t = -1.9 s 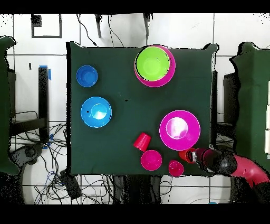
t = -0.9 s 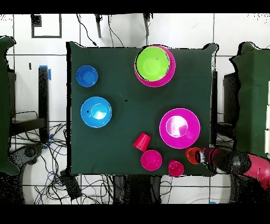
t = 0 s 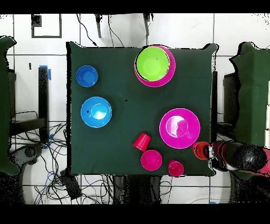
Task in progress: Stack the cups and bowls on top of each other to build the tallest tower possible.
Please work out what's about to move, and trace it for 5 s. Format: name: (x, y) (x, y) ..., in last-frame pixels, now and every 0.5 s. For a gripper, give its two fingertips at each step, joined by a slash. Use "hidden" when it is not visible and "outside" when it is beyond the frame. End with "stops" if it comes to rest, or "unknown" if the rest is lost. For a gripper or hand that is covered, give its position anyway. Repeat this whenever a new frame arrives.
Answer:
translucent red cup: (201, 150) (192, 138) (182, 132) (178, 122) (169, 105) (163, 94) (154, 79) (152, 71) (156, 69) (156, 70) (149, 71)
gripper: (206, 148)/(206, 148) (196, 136)/(196, 136) (187, 129)/(187, 129) (183, 117)/(183, 117) (176, 102)/(176, 102) (169, 89)/(169, 89) (161, 75)/(161, 75) (159, 69)/(159, 69) (164, 67)/(164, 67) (162, 68)/(162, 68) (155, 71)/(155, 71)

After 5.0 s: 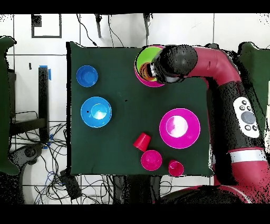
translucent red cup: (149, 71) (147, 77) (151, 80) (152, 79) (156, 74) (162, 67) (160, 68) (156, 69) (152, 69) stops
gripper: (156, 70)/(156, 70) (153, 76)/(153, 76) (157, 79)/(157, 79) (158, 80)/(158, 80) (162, 74)/(162, 74) (168, 68)/(168, 68) (167, 69)/(167, 69) (162, 70)/(162, 70) (157, 69)/(157, 69) stops

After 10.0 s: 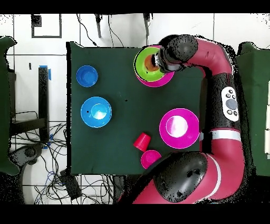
translucent red cup: (152, 63) (154, 62) (154, 62) (155, 60) (155, 60) (154, 61) (152, 64) (150, 67) stops
gripper: (158, 64)/(158, 64) (159, 63)/(159, 63) (159, 63)/(159, 63) (160, 61)/(160, 61) (160, 61)/(160, 61) (159, 62)/(159, 62) (156, 67)/(156, 67) stops

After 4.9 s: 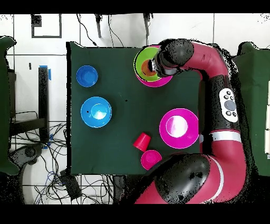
translucent red cup: (149, 68) (151, 67) (155, 65) (156, 65) (156, 65) (156, 65) (156, 65) (154, 65) (152, 64) stops
gripper: (154, 69)/(154, 69) (156, 68)/(156, 68) (160, 66)/(160, 66) (161, 66)/(161, 66) (161, 66)/(161, 66) (161, 66)/(161, 66) (161, 66)/(161, 66) (159, 66)/(159, 66) (156, 65)/(157, 65) (153, 66)/(161, 65) (153, 65)/(162, 64)

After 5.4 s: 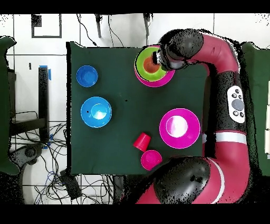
gripper: (155, 62)/(163, 61) (156, 60)/(165, 59) (163, 60)/(172, 59) (171, 61)/(180, 61) (174, 62)/(182, 62) (178, 62)/(178, 62) (174, 71)/(174, 71) (173, 82)/(182, 82) (172, 86)/(181, 85) (161, 92)/(170, 90) (144, 93)/(153, 91)

